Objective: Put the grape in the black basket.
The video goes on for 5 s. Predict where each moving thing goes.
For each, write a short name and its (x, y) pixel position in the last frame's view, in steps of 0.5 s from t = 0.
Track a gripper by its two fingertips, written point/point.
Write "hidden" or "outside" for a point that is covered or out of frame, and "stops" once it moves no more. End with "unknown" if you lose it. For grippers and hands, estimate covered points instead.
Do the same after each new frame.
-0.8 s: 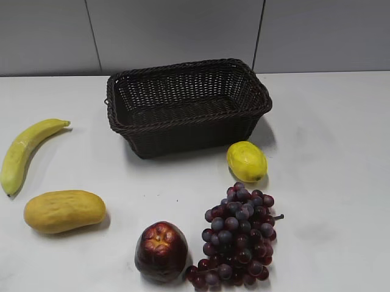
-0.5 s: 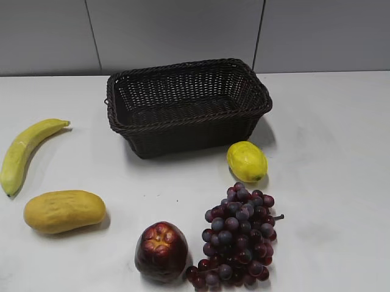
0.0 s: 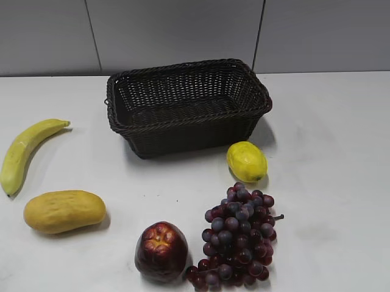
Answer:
bunch of purple grapes: (236, 238) (242, 244) (247, 250) (252, 256) (268, 241) (277, 158) (248, 64) (207, 76) (179, 99) (181, 106) (184, 108)
robot's right gripper: outside (344, 214)/(382, 217) (226, 211)/(263, 203) (226, 242)/(261, 235) (244, 227)/(256, 224) (251, 115)/(258, 112) (219, 15)/(223, 11) (186, 46)/(188, 41) (167, 93)/(168, 89) (184, 86)/(197, 65) (289, 28)/(320, 22)

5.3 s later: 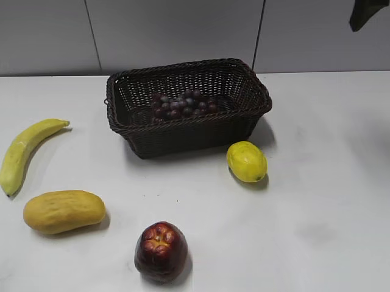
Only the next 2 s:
robot's right gripper: (353, 16)/(387, 15) outside outside outside outside

